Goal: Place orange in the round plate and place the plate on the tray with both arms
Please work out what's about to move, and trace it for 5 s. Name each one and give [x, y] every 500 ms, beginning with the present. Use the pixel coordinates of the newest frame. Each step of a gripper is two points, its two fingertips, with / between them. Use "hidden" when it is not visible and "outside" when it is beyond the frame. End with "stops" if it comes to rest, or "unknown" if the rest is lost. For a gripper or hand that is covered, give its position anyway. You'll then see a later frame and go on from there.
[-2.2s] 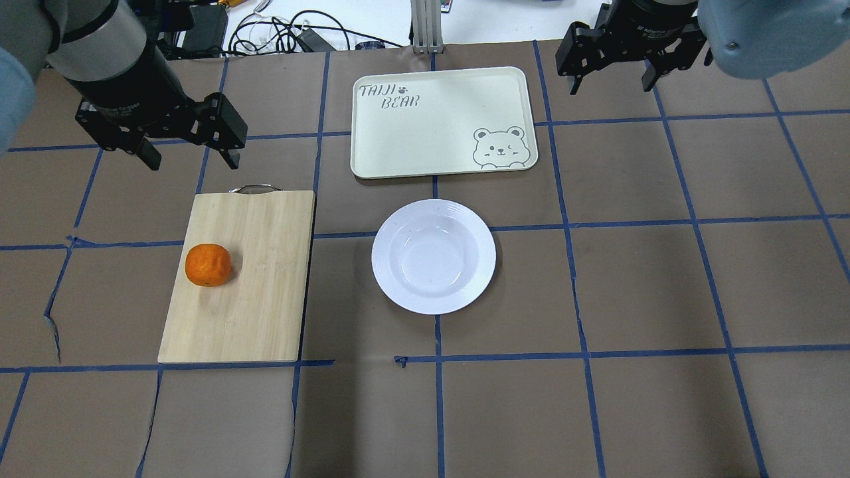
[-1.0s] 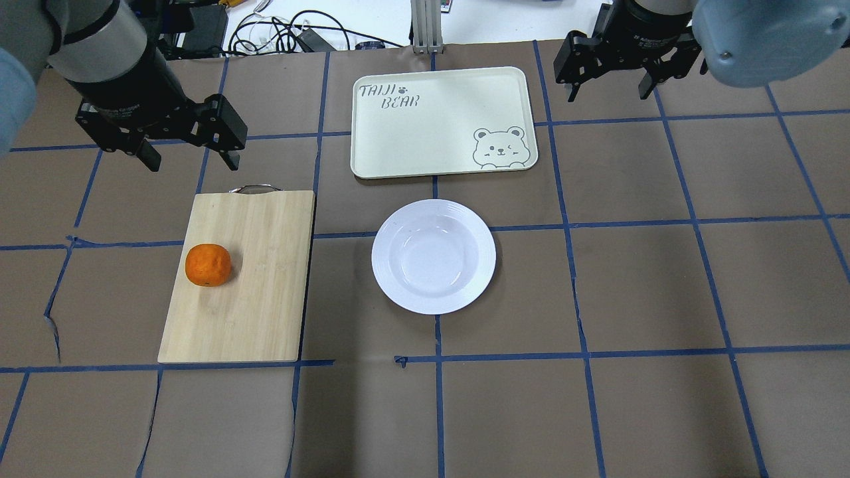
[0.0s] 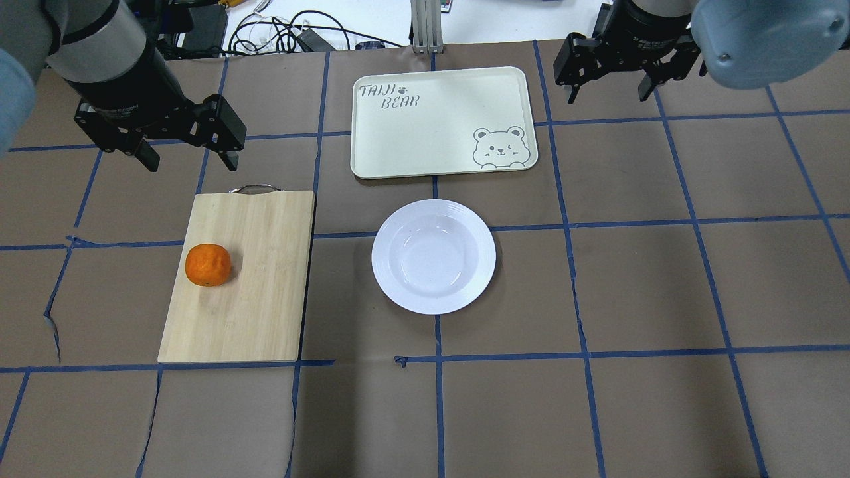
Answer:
orange: [209, 264] [209, 264] [209, 264] [209, 264] [209, 264] [209, 264] [208, 263] [207, 256] [223, 213] [305, 188] [386, 208]
robot's left gripper: [159, 165]/[231, 164] [158, 164]/[231, 163] [142, 176]/[212, 171] [126, 225]/[186, 217] [159, 252]/[210, 247] [174, 264]/[221, 259] [191, 273]/[236, 266] [199, 266]/[233, 261] [207, 214]/[243, 207] [294, 190]/[329, 176] [378, 217]/[412, 202]

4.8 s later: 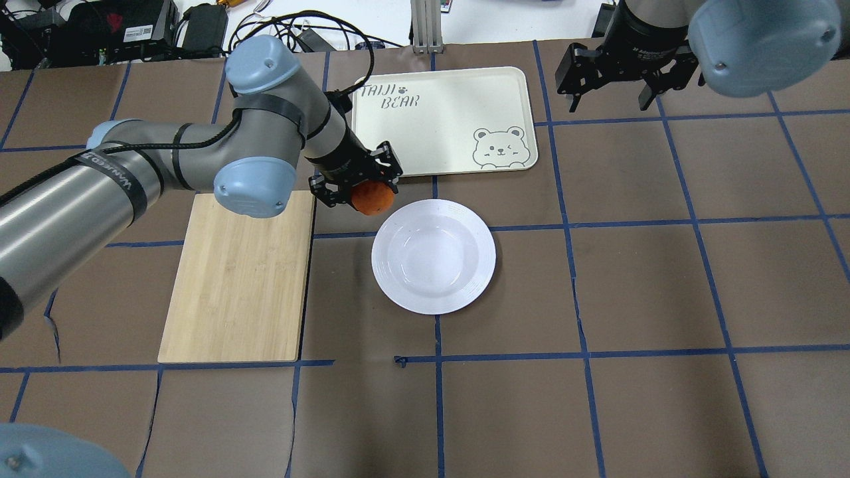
orange: [372, 195] [412, 231] [427, 237] [443, 235] stops
robot's left gripper: [356, 204]/[390, 189] [399, 242]/[432, 226] [410, 246]/[446, 225] [378, 215]/[423, 196] [277, 171]/[329, 160] [205, 165]/[262, 152] [167, 163]/[230, 153] [171, 159]/[234, 150] [177, 163]/[239, 154] [190, 150]/[252, 141] [197, 146]/[260, 135]
robot's right gripper: [574, 106]/[639, 105] [574, 106]/[640, 105] [578, 106]/[643, 105] [572, 102]/[636, 104] [538, 119]/[594, 126] [502, 177]/[548, 188] [481, 233]/[521, 246] [469, 247]/[507, 262] [458, 255]/[496, 270] [453, 260]/[488, 274] [456, 262]/[476, 269]

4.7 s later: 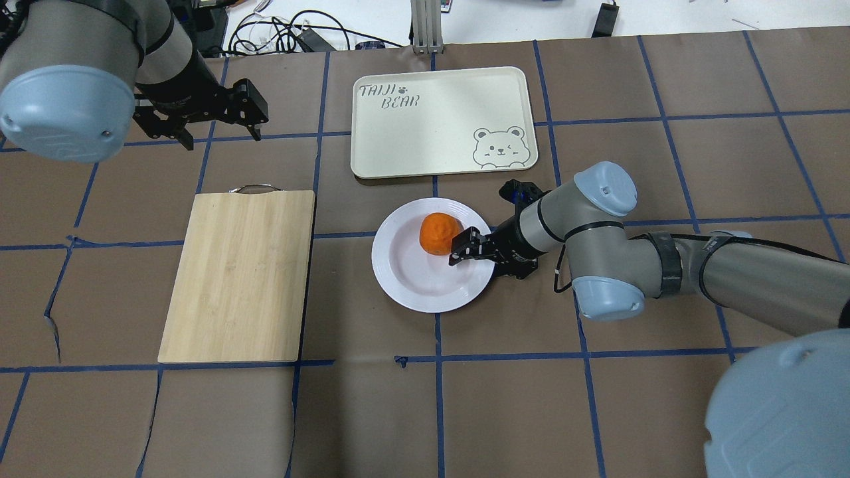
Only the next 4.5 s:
orange: [440, 234] [440, 234] [421, 226] [414, 203] [417, 145] [426, 117] [436, 95] stops
white round plate: [433, 256] [433, 256] [425, 249] [422, 224] [422, 166] [431, 137] [440, 112] stops
robot's left gripper: [195, 142]/[257, 132] [197, 152]/[260, 141] [196, 160]/[259, 149] stops
robot's right gripper: [452, 259]/[486, 273] [459, 263]/[472, 268] [459, 253]/[461, 254] [458, 228]/[460, 229] [455, 162]/[458, 164] [459, 127]/[461, 129] [473, 123]/[477, 126] [481, 83]/[512, 103] [519, 60]/[574, 69] [552, 87]/[617, 86]

